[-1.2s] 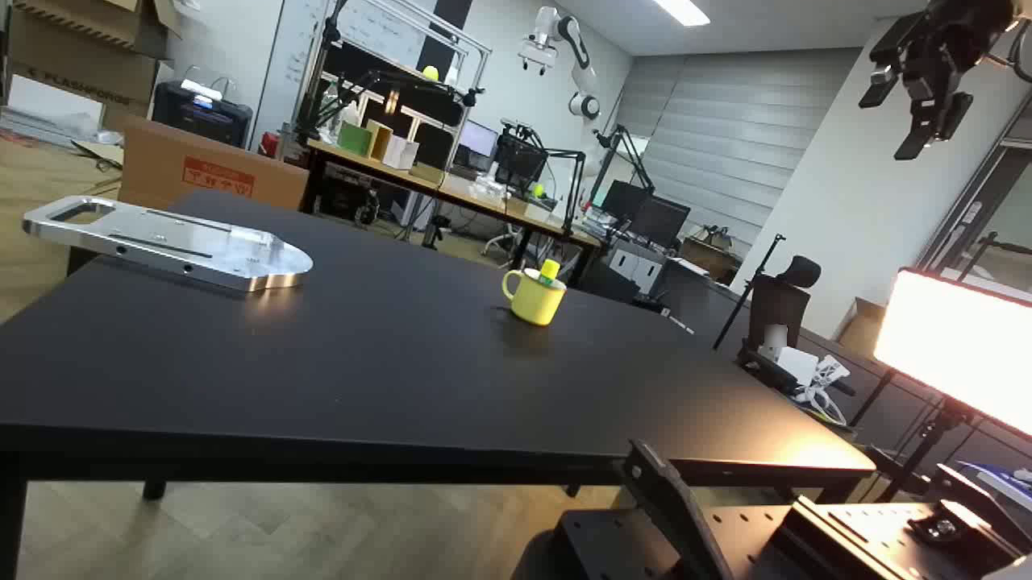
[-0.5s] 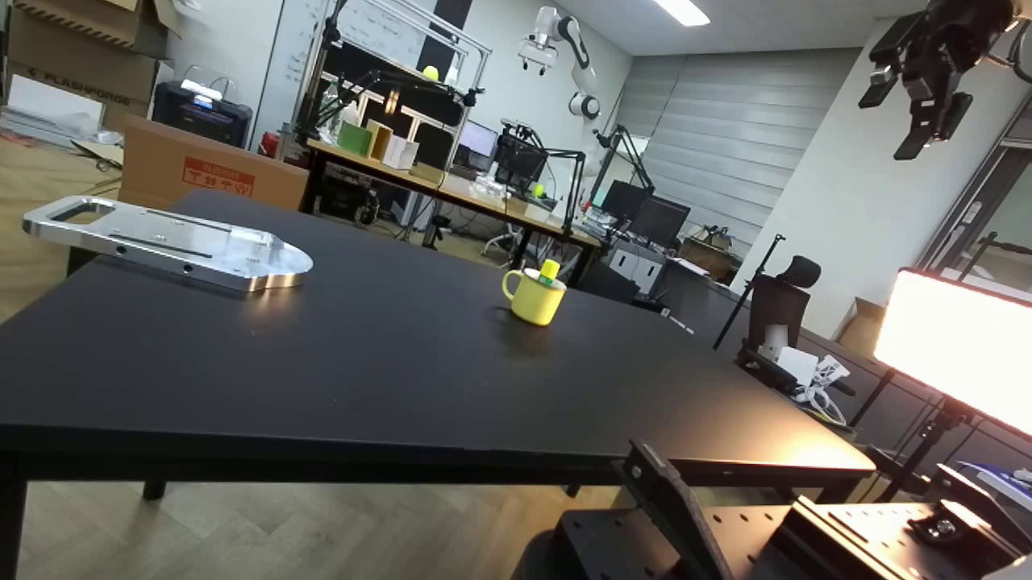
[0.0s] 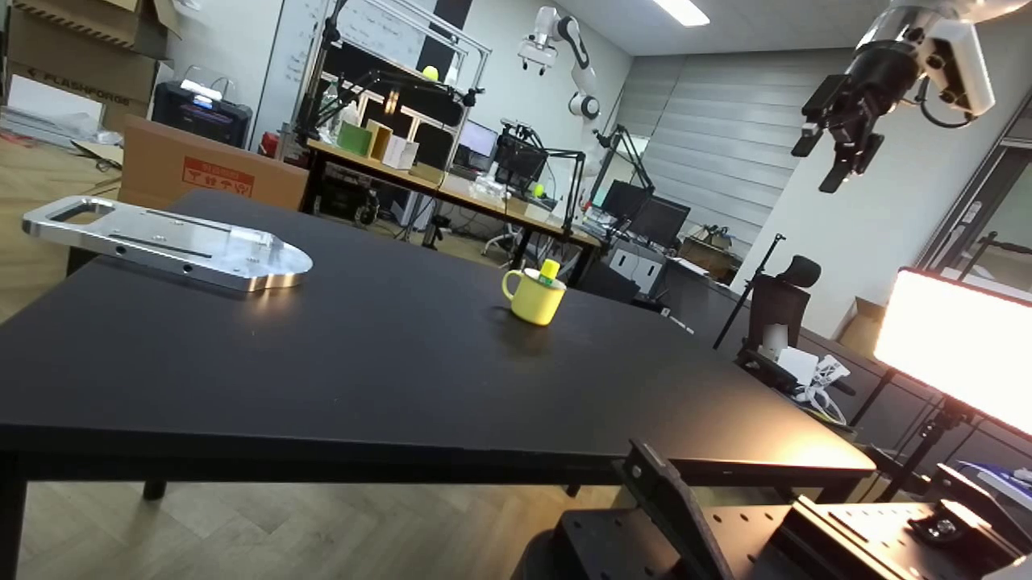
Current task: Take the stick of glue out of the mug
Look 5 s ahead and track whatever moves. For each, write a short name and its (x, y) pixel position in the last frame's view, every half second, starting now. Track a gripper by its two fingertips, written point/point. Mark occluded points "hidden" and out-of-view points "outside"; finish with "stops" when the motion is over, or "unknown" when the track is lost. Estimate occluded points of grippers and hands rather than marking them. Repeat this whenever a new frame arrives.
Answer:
green and yellow glue stick: (542, 290) (542, 290) (542, 290) (542, 290) (542, 290) (542, 290) (542, 290) (544, 289) (559, 280) (612, 236) (686, 267)
gripper: (827, 189)/(802, 156) (715, 184)/(695, 168) (705, 183)/(686, 168) (690, 183)/(670, 170) (621, 179)/(601, 169) (568, 203)/(546, 196) (553, 243)/(530, 237) (545, 269)/(530, 266) (567, 266)/(559, 264) (614, 210)/(606, 207) (698, 243)/(689, 240)

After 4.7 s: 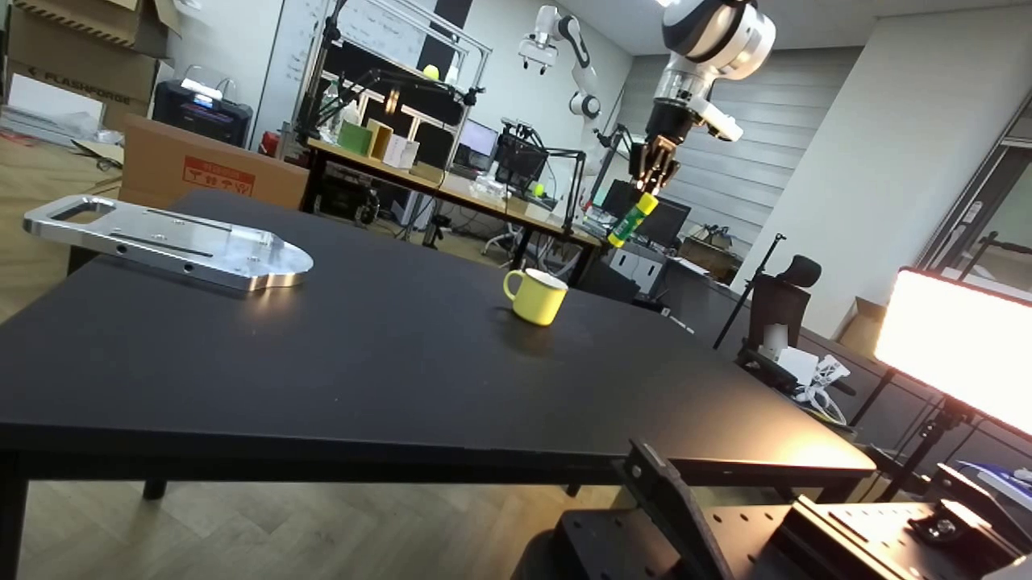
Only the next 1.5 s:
green and yellow glue stick: (632, 221) (710, 291) (735, 372) (734, 389)
gripper: (641, 205)/(633, 202) (720, 275)/(711, 272) (743, 353)/(733, 350) (742, 372)/(731, 369)

